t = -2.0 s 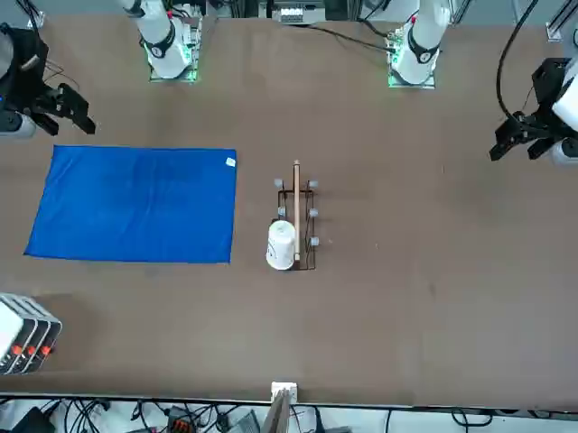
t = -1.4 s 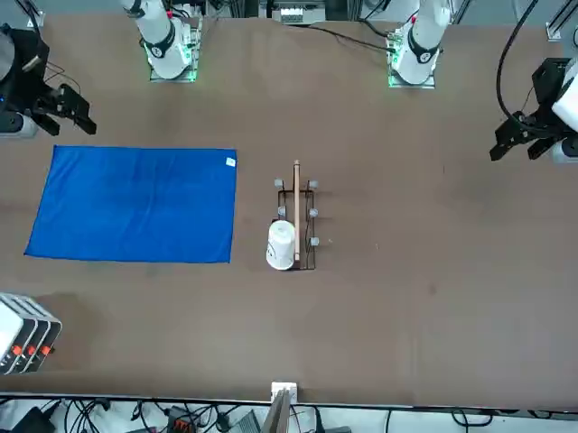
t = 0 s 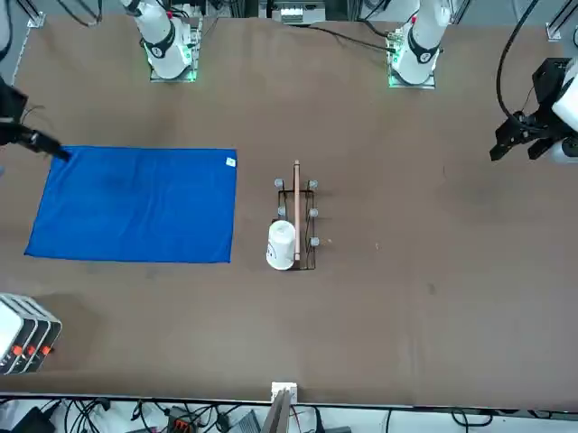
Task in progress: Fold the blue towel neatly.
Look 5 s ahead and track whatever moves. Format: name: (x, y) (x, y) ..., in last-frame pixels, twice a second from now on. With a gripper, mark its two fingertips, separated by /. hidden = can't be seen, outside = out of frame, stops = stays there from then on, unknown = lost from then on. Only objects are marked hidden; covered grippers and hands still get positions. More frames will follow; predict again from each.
left gripper: (69, 158)/(39, 151) (50, 164)/(34, 163) (49, 156)/(34, 156) (55, 154)/(42, 154) (62, 157)/(50, 157) (64, 156)/(53, 156) (65, 155)/(54, 156) (64, 155)/(57, 155) (61, 152)/(58, 153) (61, 151)/(59, 152) (58, 158)/(56, 160)

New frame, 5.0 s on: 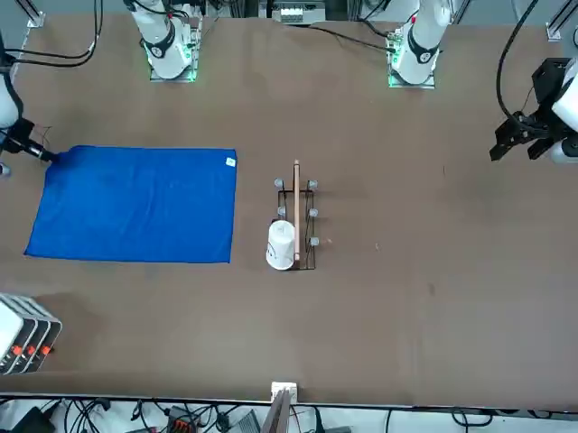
blue towel: (136, 206) (139, 207) (150, 207) (161, 208) (170, 208) (176, 207) (181, 205) (184, 205) stops
left gripper: (58, 158)/(56, 160) (73, 166)/(70, 168) (109, 163)/(106, 165) (145, 161)/(142, 163) (177, 158)/(175, 159) (200, 153)/(197, 155) (220, 149)/(217, 151) (231, 146)/(228, 148) (238, 144)/(235, 145) (243, 142)/(240, 143) (245, 142)/(239, 144)

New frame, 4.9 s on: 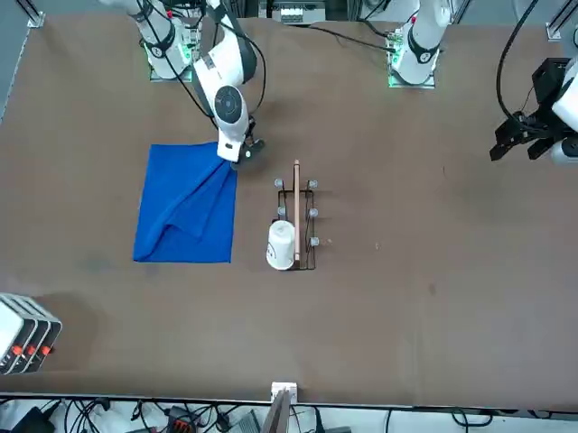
left gripper: (244, 142)/(240, 143) (249, 144)/(237, 144) (238, 164)/(229, 171) (226, 187)/(220, 198) (214, 218)/(204, 224) (207, 229)/(197, 234) (202, 234)/(193, 239) (198, 239)/(189, 244) (200, 239)/(191, 243) (201, 238)/(194, 243) (201, 239)/(198, 242)

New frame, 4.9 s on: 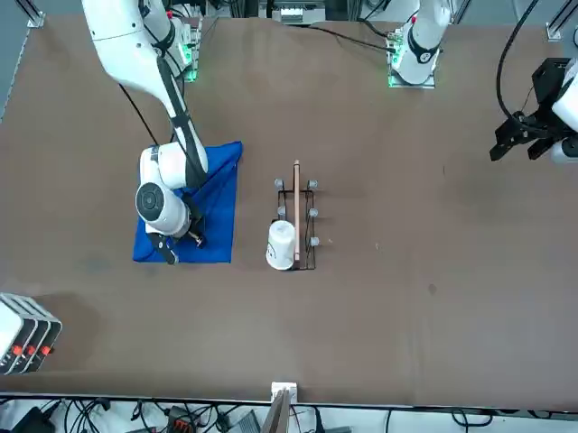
left gripper: (201, 239)/(198, 243) (201, 239)/(198, 242) (200, 239)/(197, 242) (201, 241)/(198, 244) (205, 243)/(202, 245) (212, 242)/(210, 244) (219, 245)/(216, 248) (226, 247)/(223, 249) (233, 248)/(230, 251) (236, 249)/(233, 252) (238, 250)/(235, 253)

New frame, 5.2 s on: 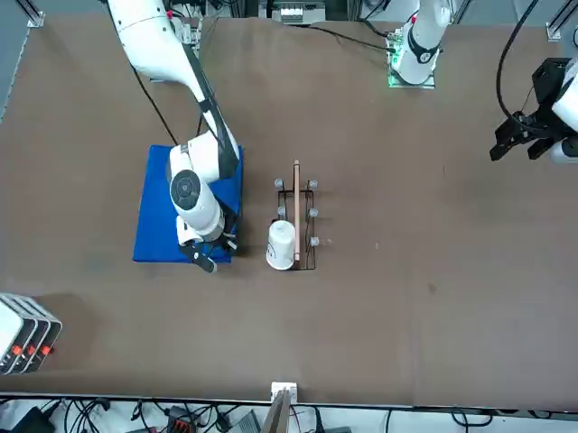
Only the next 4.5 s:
left gripper: (238, 251)/(236, 253) (241, 251)/(234, 257) (239, 248)/(231, 257) (237, 244)/(229, 255) (220, 233)/(212, 246) (160, 202)/(155, 217) (105, 180)/(75, 184) (81, 159)/(43, 159) (68, 138)/(29, 137) (59, 122)/(19, 121)

